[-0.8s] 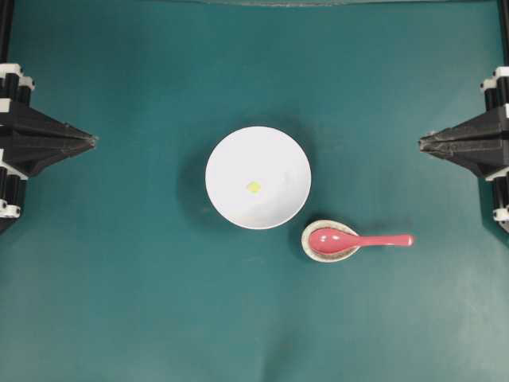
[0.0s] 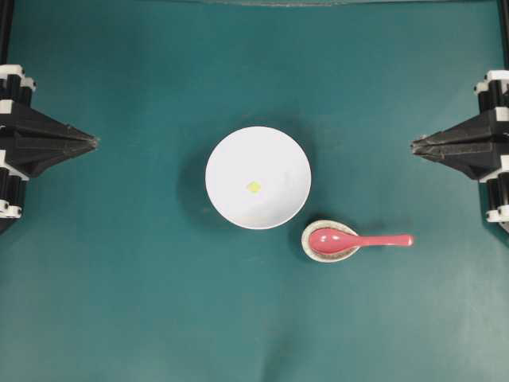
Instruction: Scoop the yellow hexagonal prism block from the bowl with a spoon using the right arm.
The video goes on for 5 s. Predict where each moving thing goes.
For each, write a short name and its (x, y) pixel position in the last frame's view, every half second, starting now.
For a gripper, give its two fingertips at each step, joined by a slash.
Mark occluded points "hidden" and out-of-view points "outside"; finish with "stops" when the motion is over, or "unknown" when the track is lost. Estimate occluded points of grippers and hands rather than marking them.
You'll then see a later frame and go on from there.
red soup spoon: (358, 240) (358, 240) (358, 240) (358, 240) (358, 240) (358, 240) (357, 240) (354, 238) (340, 222) (316, 192) (299, 178)
robot's left gripper: (89, 142)/(88, 150) (89, 142)/(88, 150) (88, 141)/(87, 149) (80, 139)/(80, 148) (80, 139)/(79, 147) (77, 138)/(77, 146) (78, 138)/(77, 146) (80, 139)/(79, 147) (82, 140)/(81, 149) (85, 142)/(84, 151) (85, 143)/(85, 151)
robot's right gripper: (422, 161)/(420, 139) (412, 183)/(408, 129) (385, 222)/(379, 174) (378, 246)/(372, 202) (382, 264)/(375, 222) (379, 263)/(373, 222) (378, 259)/(372, 219) (375, 254)/(371, 227) (364, 237)/(362, 210) (329, 206)/(331, 179) (321, 189)/(323, 163)

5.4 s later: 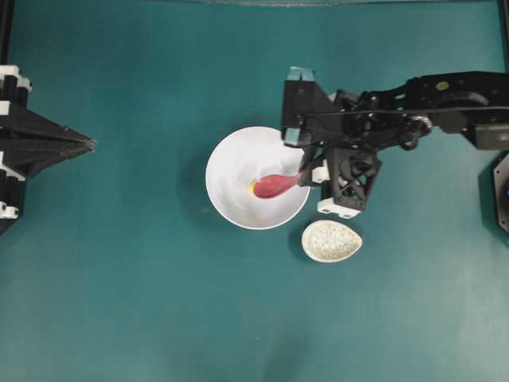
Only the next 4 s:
red soup spoon: (286, 181) (286, 183) (285, 184) (275, 178) (262, 167) (256, 162) (250, 146) (265, 127) (274, 121)
yellow hexagonal prism block: (254, 187) (252, 185) (250, 183) (241, 177) (227, 166) (225, 163) (214, 146) (228, 125) (237, 119)
robot's right gripper: (306, 191)/(307, 165) (306, 194)/(308, 169) (298, 193)/(300, 168) (286, 185)/(288, 160) (271, 174)/(274, 148) (268, 172)/(271, 146) (263, 156)/(265, 128) (289, 141)/(292, 108) (294, 140)/(297, 107)

